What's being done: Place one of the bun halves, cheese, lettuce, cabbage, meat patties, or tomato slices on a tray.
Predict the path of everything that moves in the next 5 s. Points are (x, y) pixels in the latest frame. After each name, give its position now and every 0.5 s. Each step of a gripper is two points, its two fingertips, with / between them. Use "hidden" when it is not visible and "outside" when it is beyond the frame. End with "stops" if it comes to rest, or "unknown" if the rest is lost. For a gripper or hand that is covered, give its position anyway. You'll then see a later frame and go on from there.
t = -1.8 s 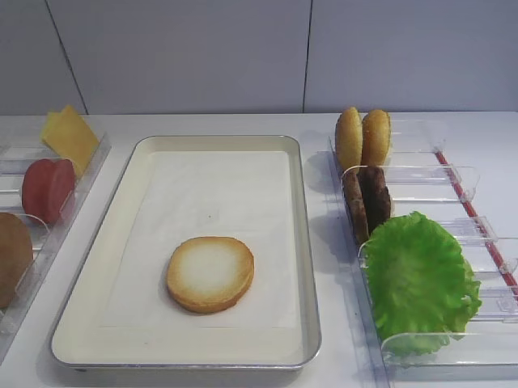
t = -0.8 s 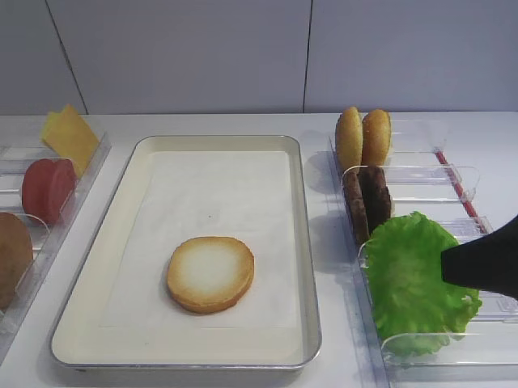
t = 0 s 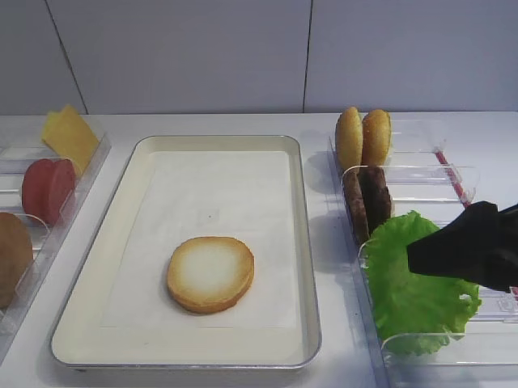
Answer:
round green lettuce leaf: (418, 280) (418, 280) (418, 279) (416, 277) (374, 254) (331, 231) (222, 233) (173, 250) (177, 269) (194, 270) (204, 269)
robot's right gripper: (423, 258)/(463, 265) (432, 270)/(473, 272) (425, 254)/(465, 257) (409, 255)/(439, 259) (417, 242)/(419, 242) (356, 201)/(357, 201) (204, 207)/(206, 207) (155, 231)/(156, 231) (188, 247)/(190, 247) (213, 244)/(215, 244) (228, 246)/(229, 245)

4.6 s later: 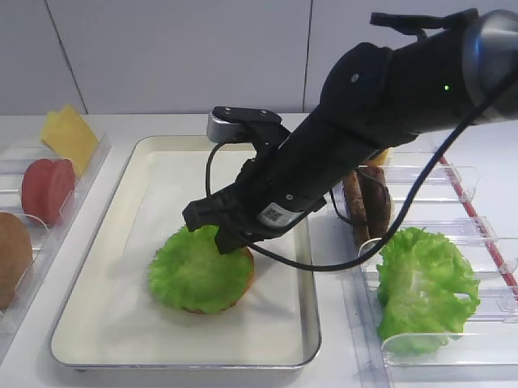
robot's right gripper: (221, 245)/(223, 245) (228, 246)/(230, 246) (220, 248)/(241, 242) (240, 229)/(272, 216) (302, 193)/(346, 176) (397, 202)/(447, 177) outside outside outside outside outside

